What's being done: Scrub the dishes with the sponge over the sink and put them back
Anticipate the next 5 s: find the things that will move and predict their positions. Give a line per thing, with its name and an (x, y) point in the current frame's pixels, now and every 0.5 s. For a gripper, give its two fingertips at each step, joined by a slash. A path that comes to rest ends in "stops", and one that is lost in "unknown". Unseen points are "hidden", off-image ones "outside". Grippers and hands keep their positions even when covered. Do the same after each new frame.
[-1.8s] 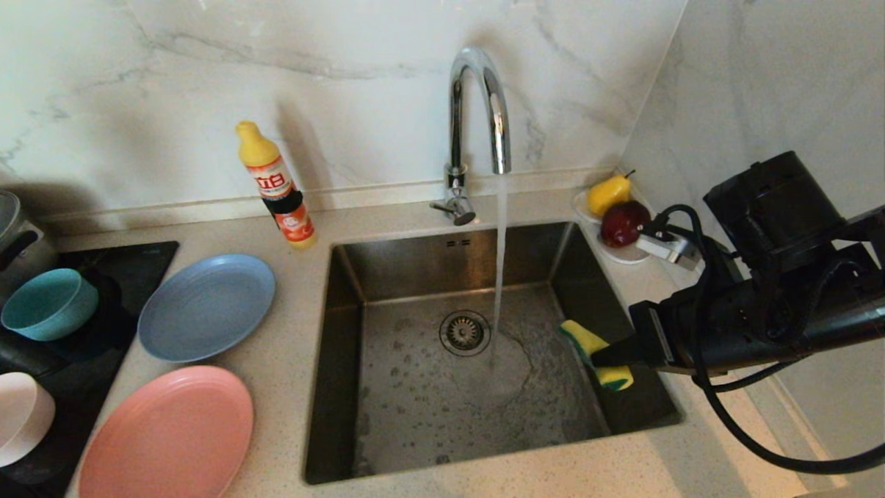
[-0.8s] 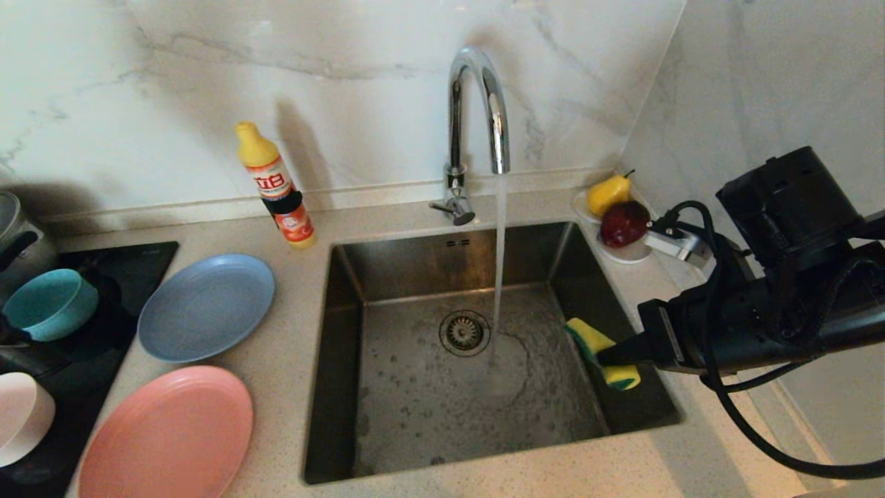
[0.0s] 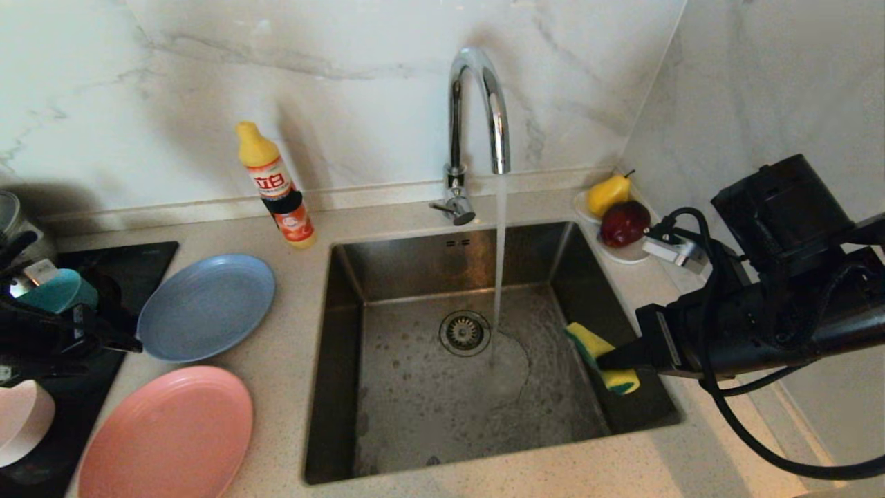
blue plate: (207, 307) (207, 307) (207, 307) (207, 307) (207, 307) (207, 307) (217, 302) (218, 294) (192, 247) (200, 226) (264, 255)
yellow and green sponge: (602, 358) (606, 363) (611, 369) (615, 373) (617, 376) (619, 380) (616, 381) (615, 382) (615, 375) (619, 365) (624, 357)
robot's left gripper: (85, 373)/(138, 347) (106, 377)/(165, 344) (110, 365)/(169, 327) (127, 348)/(183, 310) (141, 347)/(196, 311) (144, 346)/(193, 315) (165, 335)/(170, 332) (159, 321)/(160, 320) (123, 265)/(124, 264) (92, 240)/(93, 239) (186, 261)/(187, 260)
robot's right gripper: (607, 362)/(608, 362) (613, 370)/(614, 370) (617, 373)/(619, 373) (619, 378)/(620, 378) (622, 380)/(623, 380) (624, 384)/(625, 385) (623, 390)/(624, 390) (619, 383)/(620, 383) (620, 377)/(621, 377) (621, 372)/(622, 372) (630, 355)/(631, 355)

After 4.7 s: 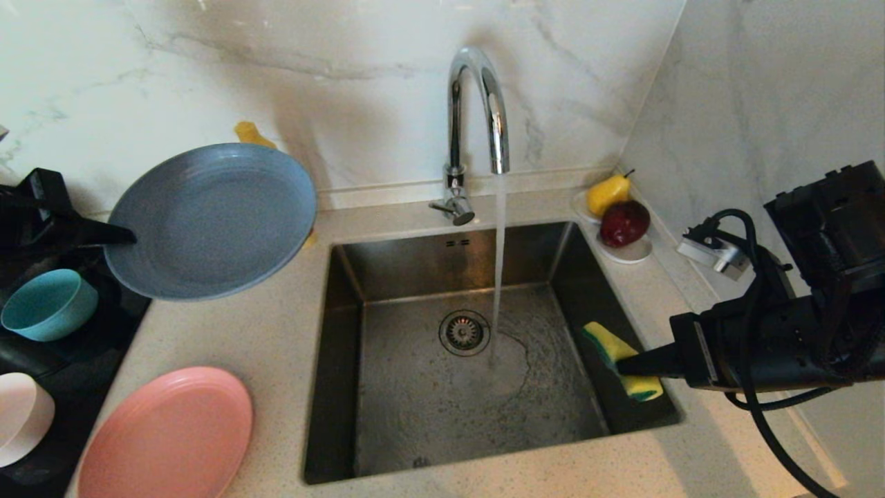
blue plate: (210, 221) (310, 284) (397, 325) (447, 330) (468, 328) (489, 326) (476, 325) (409, 287) (370, 232) (359, 220) (355, 250)
yellow and green sponge: (621, 361) (626, 354) (631, 352) (635, 354) (637, 354) (639, 354) (639, 354) (635, 363) stops
robot's left gripper: (129, 242)/(130, 241) (236, 292)/(237, 292) (328, 318)/(329, 318) (382, 322)/(383, 322) (417, 322)/(417, 322) (432, 307)/(433, 307) (419, 317)/(420, 317) (344, 277)/(345, 277) (296, 230)/(297, 229) (280, 210)/(281, 210) (281, 246)/(282, 246)
robot's right gripper: (626, 366)/(626, 366) (632, 350)/(633, 350) (636, 359)/(637, 359) (639, 358)/(640, 358) (642, 359)/(643, 359) (644, 359)/(645, 359) (643, 359)/(644, 359) (638, 369)/(639, 369) (634, 377)/(635, 377) (633, 390)/(635, 390) (633, 371)/(634, 371)

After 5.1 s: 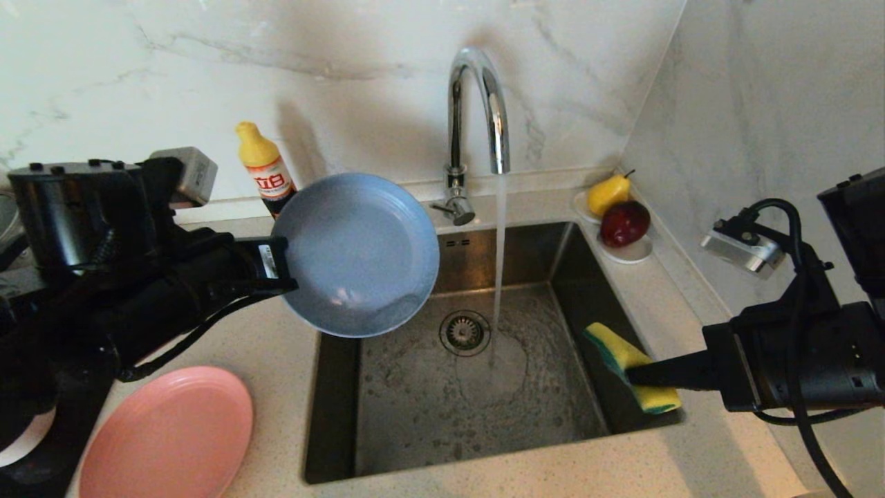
blue plate: (354, 255) (352, 243) (393, 339) (420, 350) (431, 359) (434, 367) (437, 375) (436, 376) (436, 375) stops
yellow and green sponge: (632, 368) (632, 374) (593, 346) (519, 384) (477, 396) (451, 394) (426, 391) (444, 369) (462, 352) (472, 377) (435, 397)
robot's left gripper: (277, 242)/(278, 242) (270, 227)/(271, 227) (314, 309)/(315, 309) (345, 322)/(346, 322) (352, 316)/(352, 316) (359, 317)/(359, 317) (359, 338)/(360, 338) (356, 342)/(357, 343) (355, 336)/(356, 336) stops
robot's right gripper: (635, 373)/(636, 373) (637, 380)/(638, 380) (596, 350)/(597, 350) (525, 389)/(526, 388) (465, 406)/(466, 405) (434, 398)/(435, 397) (427, 385)/(429, 385) (452, 344)/(453, 344) (475, 339)/(476, 339) (479, 367)/(480, 367) (440, 390)/(442, 390)

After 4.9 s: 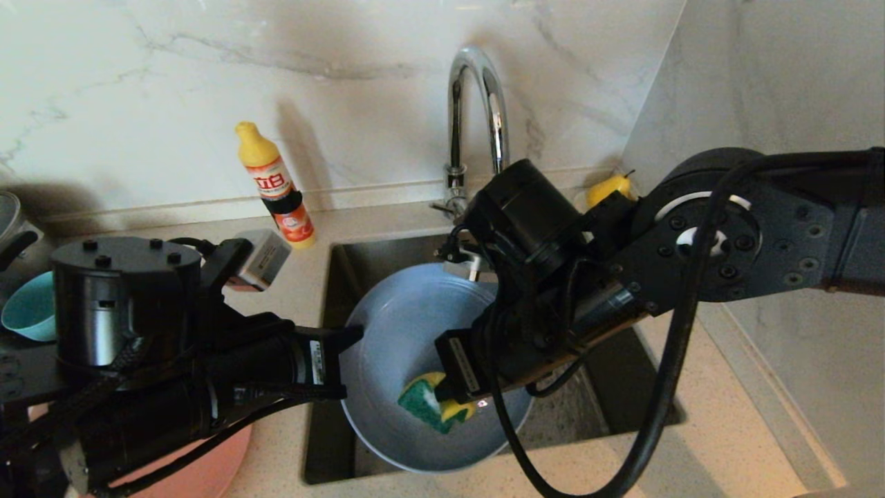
blue plate: (437, 367) (437, 380) (435, 378) (433, 376) (433, 376) (434, 379) (434, 382) (440, 365) (452, 339) (471, 313) (492, 312)
yellow and green sponge: (437, 401) (419, 369) (451, 356) (468, 357) (445, 383) (420, 396) (430, 354) (478, 373) (561, 325) (648, 292) (675, 304)
robot's left gripper: (355, 331)/(356, 331) (355, 342)/(356, 343) (352, 347)/(353, 347) (350, 334)/(351, 335) (350, 337)/(351, 337) (353, 343)/(354, 344) (353, 345)/(354, 345) (356, 335)/(357, 335) (370, 317)/(371, 317) (404, 303)/(404, 303) (432, 298)/(432, 298)
robot's right gripper: (444, 390)/(446, 390) (428, 358)/(430, 358) (456, 323)/(457, 323) (490, 351)/(491, 351) (464, 384)/(465, 384) (429, 386)/(430, 386) (434, 343)/(436, 343) (487, 363)/(488, 363) (553, 337)/(555, 336) (655, 292)/(656, 292) (679, 306)/(680, 306)

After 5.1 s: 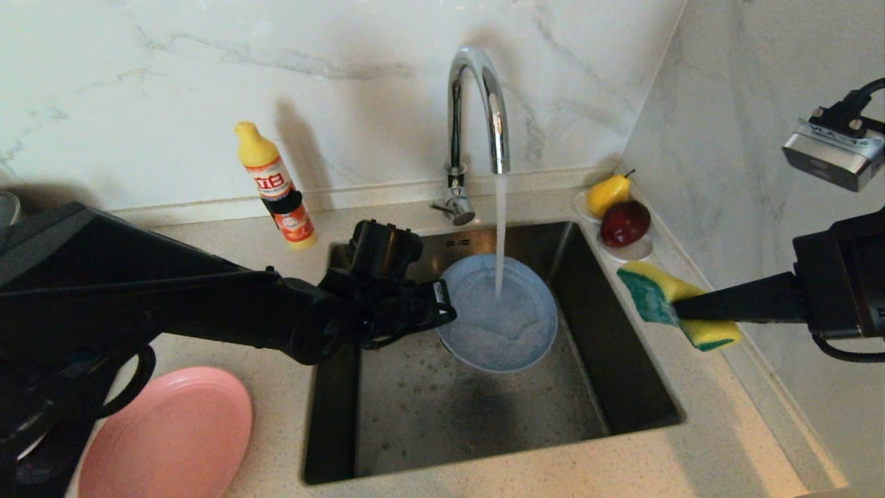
blue plate: (495, 313) (512, 333) (451, 308) (385, 279) (346, 244) (338, 231) (301, 249) (251, 281) (200, 314) (201, 308) (205, 302)
yellow and green sponge: (678, 306) (675, 307) (669, 325) (662, 345) (655, 353) (653, 354) (655, 355) (658, 356) (661, 357) (660, 363) (660, 368)
robot's left gripper: (436, 301)/(436, 301) (453, 317)/(454, 317) (405, 311)/(406, 311) (312, 268)/(312, 268) (266, 222)/(267, 222) (260, 220)/(261, 220) (244, 242)/(245, 242) (184, 309)/(186, 308) (115, 332)/(116, 331) (128, 330)/(129, 330) (144, 333)/(145, 332)
robot's right gripper: (681, 307)/(682, 307) (680, 308)/(681, 309) (677, 326)/(678, 326) (670, 345)/(671, 345) (660, 355)/(661, 355) (657, 354)/(658, 355) (661, 358)/(662, 358) (669, 366)/(670, 366) (665, 361)/(666, 361) (663, 363)/(664, 363) (663, 372)/(664, 372)

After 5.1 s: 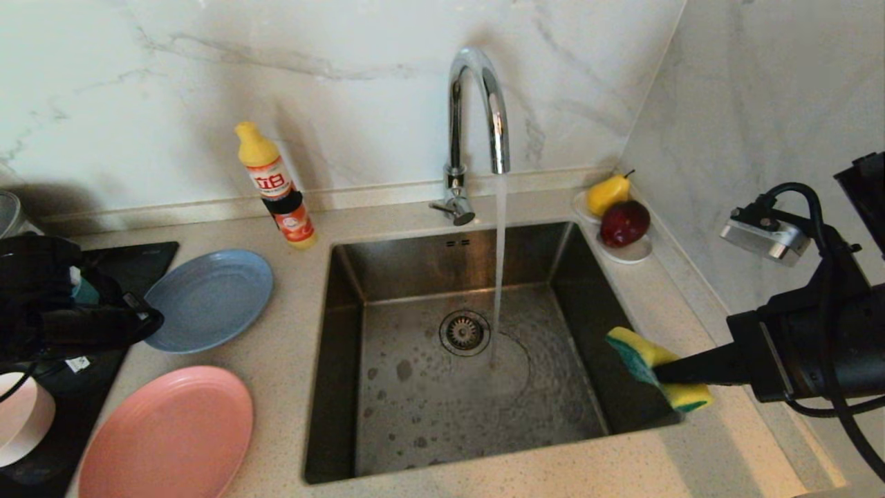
yellow and green sponge: (660, 369) (658, 377) (655, 383) (652, 387) (657, 394) (667, 407) (664, 414) (656, 413) (653, 411) (650, 413) (646, 415)
pink plate: (166, 441) (166, 441) (166, 441) (166, 441) (166, 441) (166, 441) (166, 441) (157, 439) (151, 437) stops
robot's left gripper: (144, 332)/(145, 332) (127, 311)/(127, 310) (140, 324)/(140, 324) (112, 325)/(148, 301) (94, 358)/(107, 353) (87, 422)/(88, 421) (120, 422)/(155, 409) (110, 420)/(165, 394) (93, 404)/(156, 367) (68, 420)/(138, 381) (88, 443)/(155, 402)
robot's right gripper: (662, 372)/(663, 372) (660, 376)/(661, 376) (659, 387)/(660, 387) (655, 394)/(656, 394) (664, 396)/(665, 396) (676, 412)/(677, 412) (666, 412)/(667, 412) (659, 413)/(660, 413) (660, 419)/(661, 419) (655, 415)/(656, 415) (651, 419)/(652, 419)

